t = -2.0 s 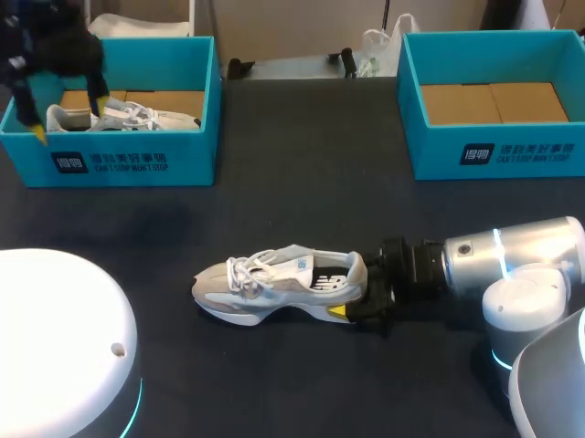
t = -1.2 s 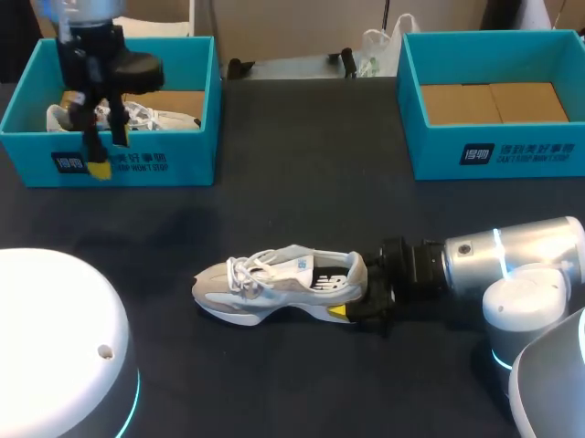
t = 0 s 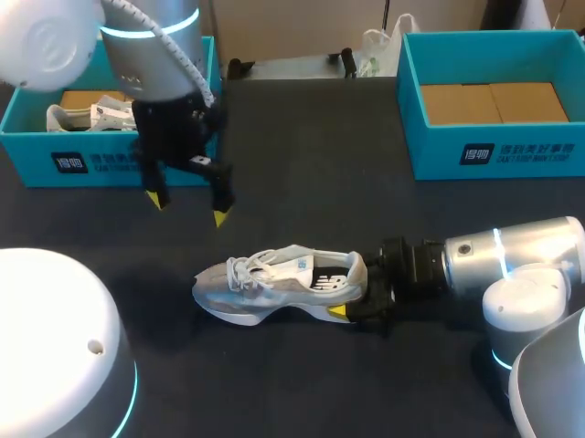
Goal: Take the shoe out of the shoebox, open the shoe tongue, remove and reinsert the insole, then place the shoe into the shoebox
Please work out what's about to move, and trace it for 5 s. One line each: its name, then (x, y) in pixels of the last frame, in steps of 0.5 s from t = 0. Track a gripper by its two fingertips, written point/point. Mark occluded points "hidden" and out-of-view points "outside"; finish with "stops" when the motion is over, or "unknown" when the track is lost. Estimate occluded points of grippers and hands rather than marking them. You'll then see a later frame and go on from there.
robot's left gripper: (168, 207)/(218, 222) (194, 247)/(253, 245) (227, 249)/(284, 247) (259, 252)/(312, 254) (273, 260)/(322, 267) (265, 267)/(309, 278) (276, 269)/(294, 275) (270, 262)/(273, 262) (227, 261)/(230, 261) (204, 276)/(206, 275) (189, 285)/(206, 281)

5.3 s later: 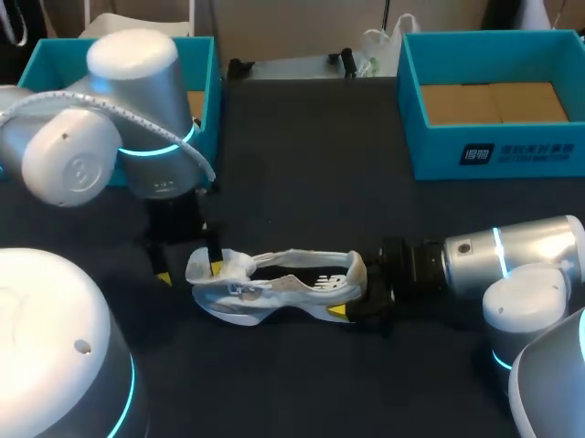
robot's left gripper: (175, 281)/(211, 274) (175, 244)/(220, 236) (216, 219)/(238, 223) (271, 207)/(272, 207) (278, 212)/(279, 212) (286, 230)/(286, 231) (300, 244)/(300, 244) (313, 263)/(313, 263) (311, 278)/(311, 278) (303, 288)/(303, 289) (299, 298)/(298, 299)

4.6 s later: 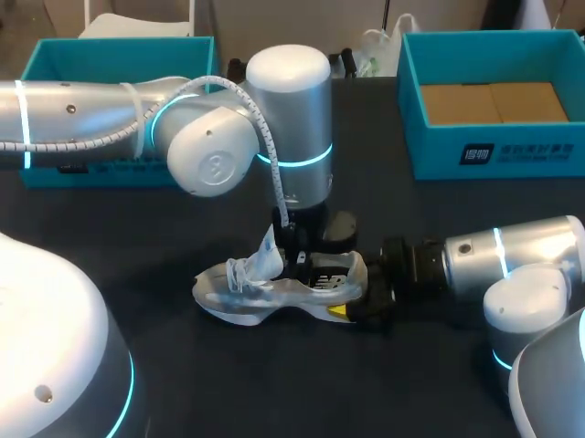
robot's left gripper: (303, 289)/(302, 290) (296, 300)/(296, 300) (297, 293)/(294, 309) (297, 287)/(295, 303) (298, 280)/(298, 294) (301, 275)/(301, 276) (297, 270)/(297, 271) (295, 274)/(295, 274) (306, 274)/(304, 291) (307, 280)/(305, 296) (306, 276)/(306, 278)

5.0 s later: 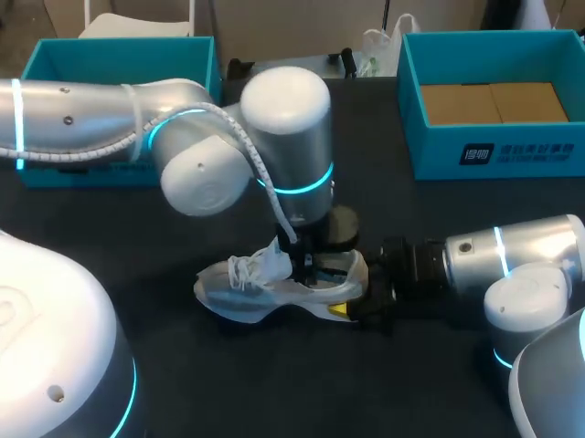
blue and black insole: (285, 279) (284, 274) (284, 267) (288, 265) (296, 265) (303, 265) stops
robot's left gripper: (306, 276)/(306, 278) (302, 267)/(302, 268) (295, 260)/(295, 261) (306, 255)/(306, 257) (324, 253)/(325, 255) (335, 249)/(338, 267) (322, 248)/(325, 270) (325, 255)/(327, 273) (325, 260)/(328, 274) (323, 253)/(330, 284) (326, 249)/(334, 280)

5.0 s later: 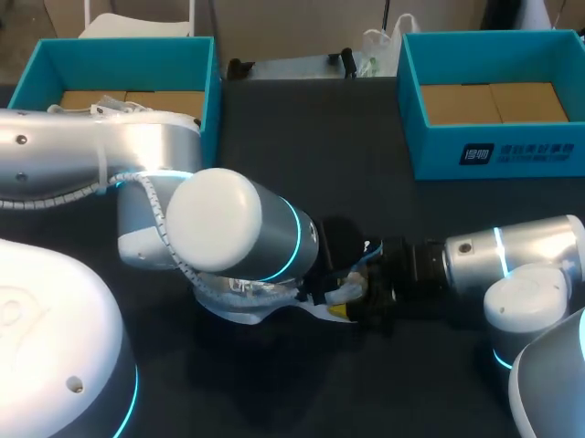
blue and black insole: (303, 265) (303, 265) (303, 264) (305, 263) (314, 259) (339, 245) (370, 215) (385, 175) (401, 135) (395, 109) (374, 92)
robot's left gripper: (326, 249)/(334, 280) (328, 251)/(334, 274) (326, 254)/(330, 269) (327, 257)/(330, 266) (337, 258)/(337, 260) (362, 238)/(363, 240) (401, 205)/(401, 207) (425, 152)/(426, 153) (410, 145)/(410, 146) (410, 79)/(410, 80) (389, 65)/(389, 67)

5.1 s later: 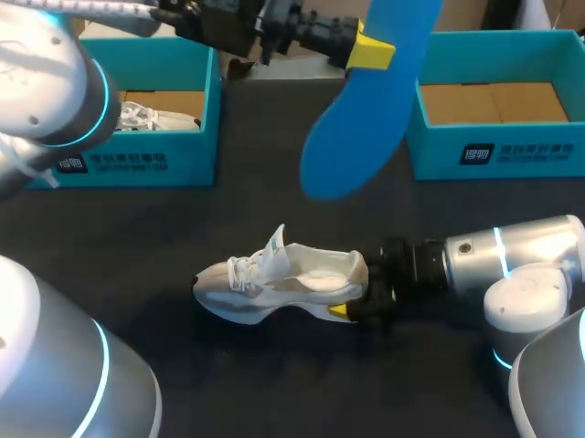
blue and black insole: (370, 89) (334, 98) (316, 95) stops
robot's left gripper: (390, 58)/(390, 59) (345, 44)/(345, 46) (322, 44)/(321, 46) stops
robot's right gripper: (328, 310)/(330, 274) (328, 310)/(330, 274) (328, 310)/(330, 274) (329, 309)/(331, 270) (345, 311)/(344, 271) (358, 295)/(361, 257) (355, 290)/(359, 254) (346, 288)/(354, 249) (339, 286)/(345, 246) (327, 271)/(330, 229) (318, 274)/(319, 236)

